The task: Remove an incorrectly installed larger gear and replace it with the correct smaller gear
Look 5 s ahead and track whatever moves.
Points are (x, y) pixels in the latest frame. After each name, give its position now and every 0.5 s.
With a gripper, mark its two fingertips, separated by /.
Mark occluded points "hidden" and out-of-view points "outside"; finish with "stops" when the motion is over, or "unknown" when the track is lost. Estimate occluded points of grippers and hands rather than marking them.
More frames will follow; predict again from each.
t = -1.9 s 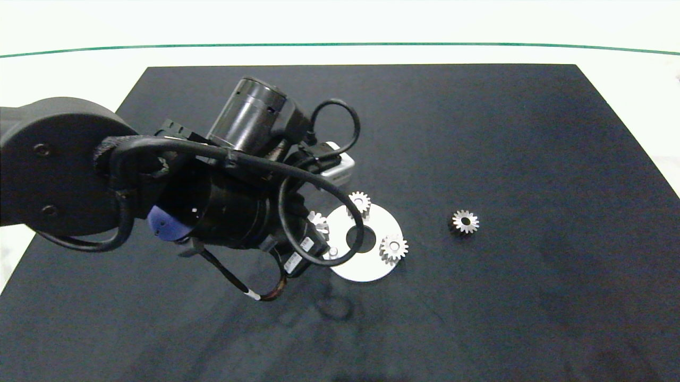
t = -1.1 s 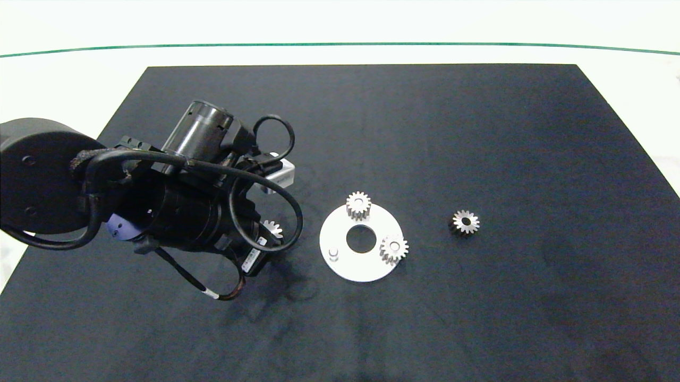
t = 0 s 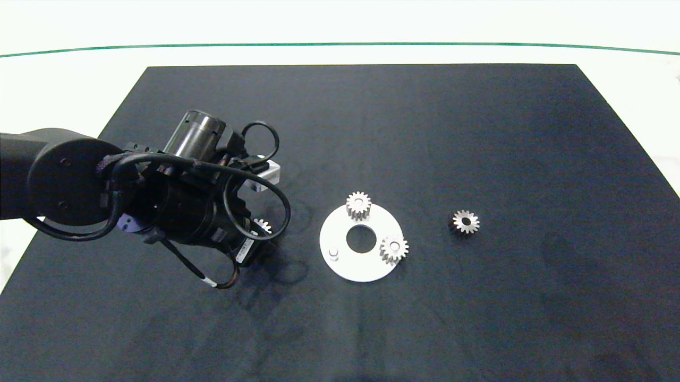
robot's left gripper: (252, 231)/(262, 240) (237, 220)/(278, 252) (233, 220)/(274, 252) (206, 220)/(253, 256) (101, 215)/(166, 251) outside/(80, 250) outside/(56, 253) outside/(55, 257) outside/(58, 263) outside/(59, 269) outside/(58, 270)
robot's right gripper: outside outside outside outside (645, 293)/outside (558, 241)/(615, 218) (514, 232)/(561, 206) (478, 235)/(517, 206) (461, 239)/(497, 209) (448, 235)/(483, 205) (449, 233)/(481, 203)

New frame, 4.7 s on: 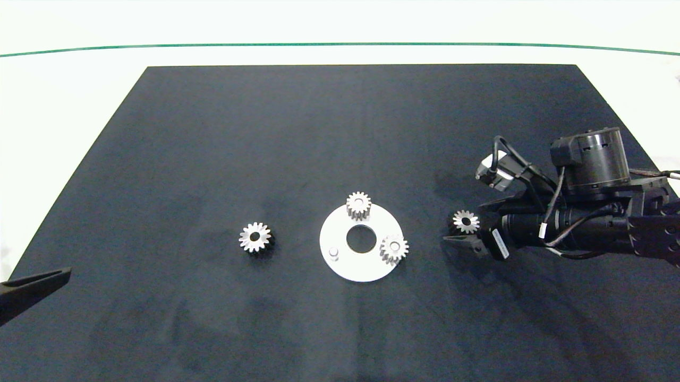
smaller silver gear: (465, 222) (465, 222) (465, 222) (466, 221) (468, 220) (469, 219) (472, 221) (468, 216) (445, 204) (408, 204) (375, 225)
robot's left gripper: outside/(59, 269) outside/(57, 270) outside/(57, 275) outside/(58, 279) outside/(57, 281) outside/(58, 283) outside/(59, 289) outside/(48, 290) outside/(20, 288) outside outside
robot's right gripper: (447, 236)/(481, 205) (449, 230)/(478, 202) (452, 227)/(476, 204) (454, 225)/(473, 208) (456, 224)/(470, 211) (459, 221)/(467, 213) (461, 223)/(467, 217) (461, 218)/(468, 211) (436, 204)/(443, 196) (394, 205)/(400, 196) (362, 233)/(368, 223)

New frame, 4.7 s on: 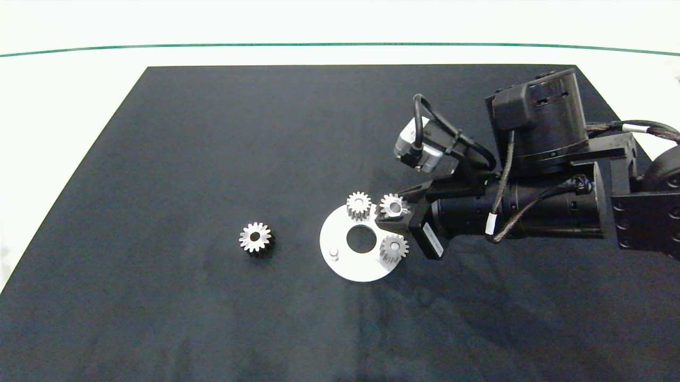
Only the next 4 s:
smaller silver gear: (394, 207) (367, 233) (351, 235) (338, 239) (334, 245) (334, 249) stops
robot's right gripper: (381, 212)/(387, 202) (355, 237)/(361, 227) (341, 242)/(348, 232) (326, 244)/(333, 233) (324, 247)/(331, 237) (326, 252)/(332, 242) (313, 275)/(345, 223) (316, 264)/(352, 216) (326, 236)/(371, 191)

